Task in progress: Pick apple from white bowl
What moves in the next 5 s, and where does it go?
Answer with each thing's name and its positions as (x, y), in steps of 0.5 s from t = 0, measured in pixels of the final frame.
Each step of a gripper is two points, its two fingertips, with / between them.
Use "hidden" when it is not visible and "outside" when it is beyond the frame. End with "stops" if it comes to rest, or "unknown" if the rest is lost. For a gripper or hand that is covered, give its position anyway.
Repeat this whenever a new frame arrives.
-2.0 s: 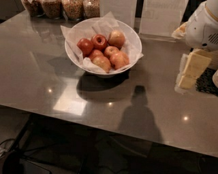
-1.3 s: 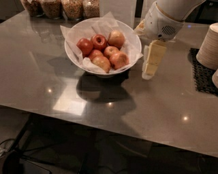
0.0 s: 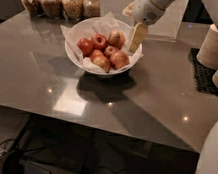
robot gripper: (130, 53)/(123, 13) (129, 51)/(124, 9) (122, 59)/(121, 18) (119, 54)/(120, 25) (118, 48)/(118, 32) (117, 42)/(117, 38) (117, 41)/(117, 38) (117, 43)/(117, 40) (118, 49)/(118, 46) (118, 49)/(118, 46) (119, 52)/(119, 49)

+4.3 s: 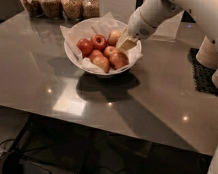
robot gripper: (118, 49)/(118, 46) (119, 51)/(118, 47) (120, 56)/(120, 51) (120, 56)/(120, 51) (120, 59)/(120, 48) (121, 63)/(120, 43) (121, 68)/(120, 38) (120, 67)/(120, 39) (119, 66)/(121, 39) (118, 67)/(122, 41) (118, 68)/(123, 44)

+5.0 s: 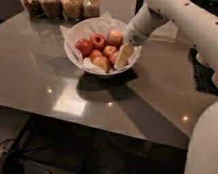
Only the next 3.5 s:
large red-yellow apple: (119, 60) (119, 60) (119, 58) (119, 55) (118, 56) (119, 50) (123, 37) (128, 31)
pale yellow-red apple: (114, 38) (114, 38) (115, 37) (116, 36) (117, 37) (116, 37) (116, 38) (118, 52)
dark red apple: (97, 42) (97, 42) (95, 42) (92, 41) stops
small pink apple: (110, 53) (110, 53) (109, 51) (106, 50) stops
robot gripper: (118, 68)/(123, 44) (116, 67)/(123, 44) (116, 65)/(122, 45) (117, 63)/(120, 46) (116, 64)/(119, 47) (117, 57)/(119, 41) (120, 44)/(123, 28) (126, 39)/(129, 23)

